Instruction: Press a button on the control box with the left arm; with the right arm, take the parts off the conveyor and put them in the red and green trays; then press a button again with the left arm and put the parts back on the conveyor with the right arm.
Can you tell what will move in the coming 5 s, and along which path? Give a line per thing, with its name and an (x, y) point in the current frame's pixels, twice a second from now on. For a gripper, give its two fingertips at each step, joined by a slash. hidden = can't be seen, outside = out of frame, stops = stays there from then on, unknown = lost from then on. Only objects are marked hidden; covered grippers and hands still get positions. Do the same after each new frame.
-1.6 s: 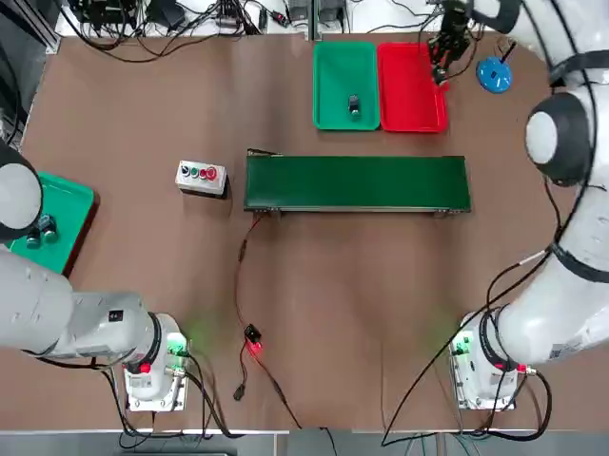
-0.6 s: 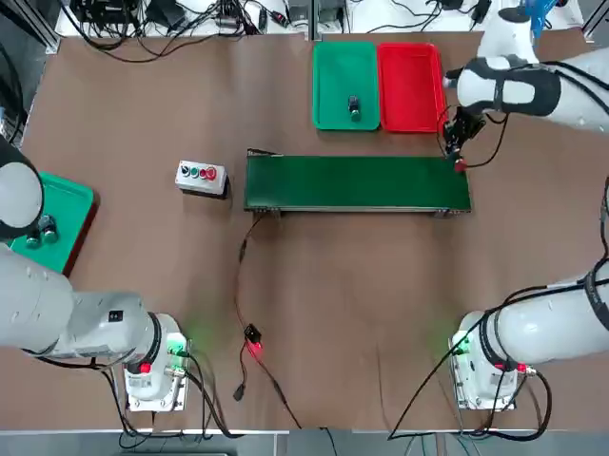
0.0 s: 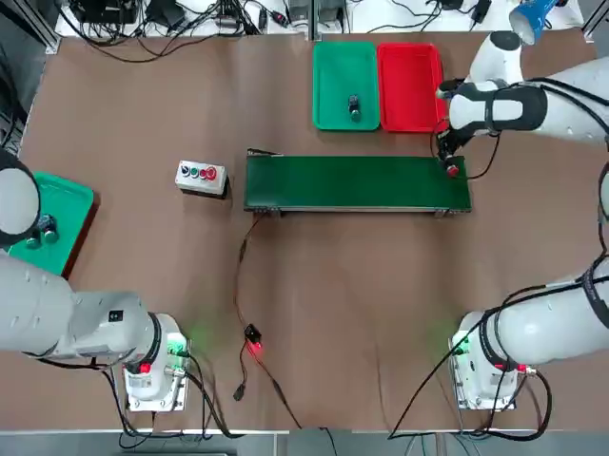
right gripper: (443, 163)/(454, 160) (440, 166)/(451, 162) (430, 162)/(441, 158) (397, 135)/(408, 133) (363, 109)/(374, 108) (349, 101)/(360, 101) stops

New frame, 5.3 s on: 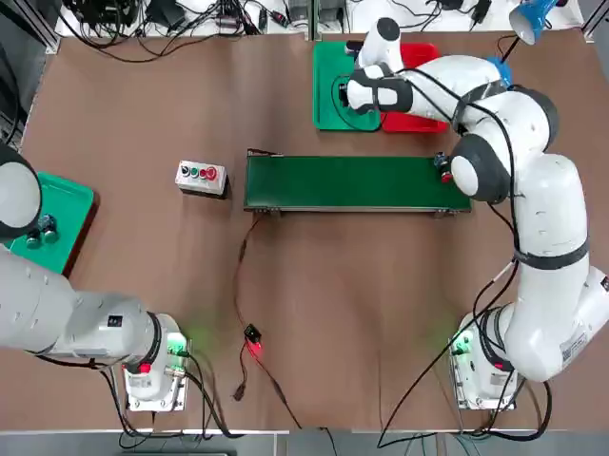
green push-button part: hidden (350, 96) (340, 119) (319, 155) (330, 163) stops
right gripper: (347, 101)/(359, 101) (344, 95)/(355, 95) (335, 118)/(346, 117) (313, 154)/(324, 152) (324, 162)/(336, 162) (325, 163)/(337, 162) (324, 157)/(337, 157) (344, 125)/(358, 124) (398, 53)/(411, 52) outside outside

